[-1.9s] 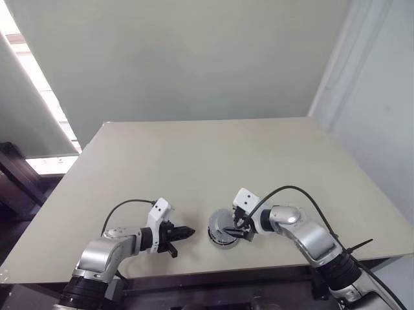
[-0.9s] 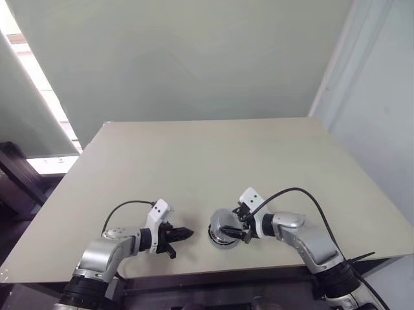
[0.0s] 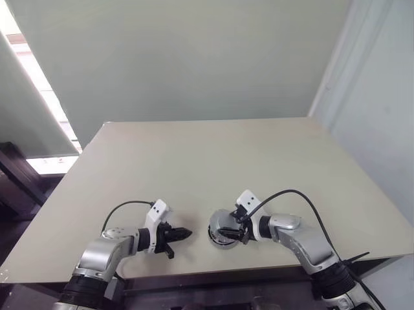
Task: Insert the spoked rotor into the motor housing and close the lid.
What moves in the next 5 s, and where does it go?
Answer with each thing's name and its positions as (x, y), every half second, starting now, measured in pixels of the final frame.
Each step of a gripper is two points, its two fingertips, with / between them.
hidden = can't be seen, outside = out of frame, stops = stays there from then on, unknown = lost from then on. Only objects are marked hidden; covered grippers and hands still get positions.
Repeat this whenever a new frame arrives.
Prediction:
left gripper: (192, 232)/(190, 234) (194, 232)/(192, 234) (196, 233)/(194, 235) (199, 233)/(196, 235) (201, 233)/(198, 235) (202, 233)/(199, 234) (206, 232)/(203, 234) (210, 231)/(208, 233) (214, 230)/(212, 232) stops
right gripper: (217, 231)/(230, 214) (216, 233)/(228, 217) (216, 235)/(226, 220) (216, 237)/(223, 222) (215, 237)/(222, 222) (215, 236)/(221, 222) (215, 237)/(222, 222) (216, 237)/(223, 222) (215, 238)/(223, 222) (216, 236)/(225, 227) (231, 218)/(235, 219)

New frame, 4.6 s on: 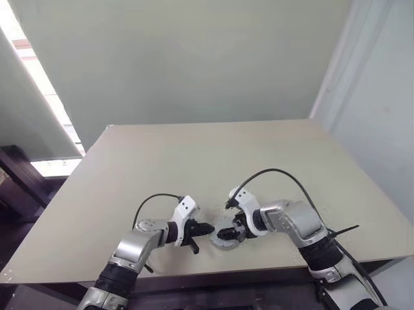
grey round lid: (225, 231) (225, 231) (224, 231) (223, 231) (223, 231) (219, 229) (219, 229) (213, 230) (208, 223) (204, 213) (204, 213)
round metal motor housing: (226, 235) (226, 235) (225, 235) (224, 235) (223, 234) (221, 233) (221, 232) (216, 234) (211, 227) (206, 218) (206, 218)
left gripper: (215, 228)/(212, 231) (215, 228)/(212, 230) (214, 228)/(211, 230) (212, 228)/(209, 231) (211, 228)/(209, 231) (208, 228)/(205, 230) (208, 233)/(200, 227) (204, 207)/(194, 213) (185, 209)/(179, 222) (194, 204)/(191, 223) (203, 202)/(199, 223)
right gripper: (217, 235)/(225, 229) (234, 214)/(238, 216) (229, 222)/(237, 228) (225, 221)/(237, 233) (219, 223)/(230, 234) (221, 225)/(228, 233) (221, 224)/(228, 232) (218, 224)/(224, 234) (215, 216)/(219, 230) (212, 208)/(215, 221) (211, 208)/(215, 221)

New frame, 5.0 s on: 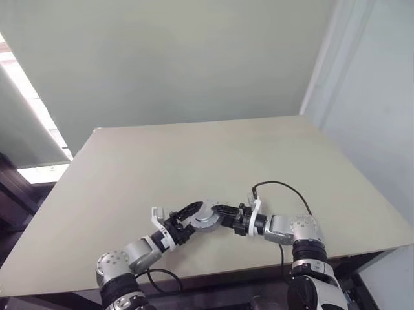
grey round lid: (204, 213) (205, 210) (205, 207) (202, 207) (200, 206) (192, 203) (162, 193) (149, 198) (143, 201) (136, 203) (140, 202)
round metal motor housing: (206, 218) (206, 214) (206, 211) (204, 211) (201, 210) (194, 207) (163, 197) (151, 202) (145, 205) (138, 208) (142, 206)
left gripper: (203, 202)/(199, 223) (202, 203)/(200, 220) (202, 200)/(199, 218) (199, 200)/(197, 218) (196, 200)/(194, 216) (189, 199)/(188, 212) (161, 189)/(160, 202) (149, 193)/(149, 205) (143, 196)/(143, 208) (116, 205)/(118, 211) (103, 177)/(83, 188)
right gripper: (211, 208)/(215, 221) (211, 203)/(214, 217) (210, 201)/(213, 214) (206, 203)/(211, 213) (211, 200)/(215, 207) (221, 191)/(225, 197) (227, 196)/(244, 192) (222, 204)/(240, 194) (220, 210)/(237, 198) (222, 211)/(239, 198) (226, 200)/(244, 187)

